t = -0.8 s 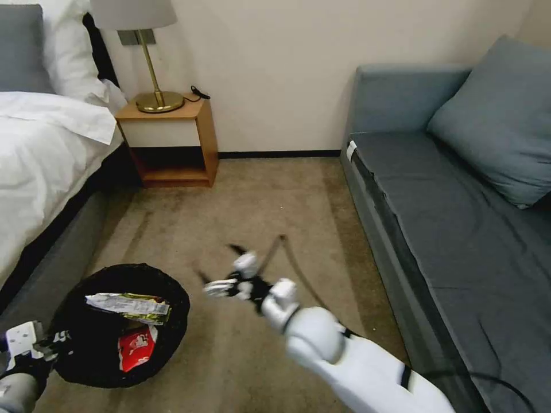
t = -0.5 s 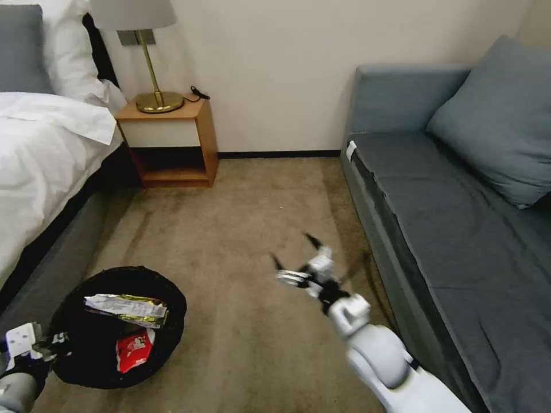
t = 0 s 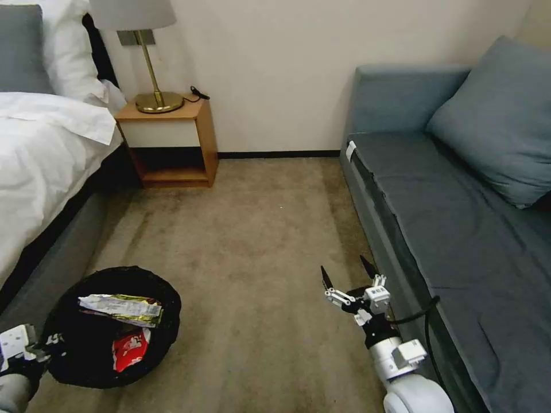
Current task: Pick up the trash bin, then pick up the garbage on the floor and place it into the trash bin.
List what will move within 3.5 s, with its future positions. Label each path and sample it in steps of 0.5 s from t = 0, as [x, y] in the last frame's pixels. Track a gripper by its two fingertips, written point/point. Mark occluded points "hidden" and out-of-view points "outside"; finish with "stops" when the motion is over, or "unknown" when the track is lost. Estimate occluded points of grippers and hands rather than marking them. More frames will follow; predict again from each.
silver and yellow wrapper: [122, 309] [114, 301] [107, 307] [105, 323] stops
red snack packet: [130, 349] [132, 335] [129, 327] [124, 328] [124, 330] [124, 330] hidden hidden
robot's left gripper: [61, 327]/[63, 326] [64, 326]/[66, 325] [59, 339]/[60, 338] [50, 351]/[65, 336] [6, 339]/[54, 309] [55, 283]/[110, 273] [115, 278]/[163, 273] [114, 278]/[162, 274]

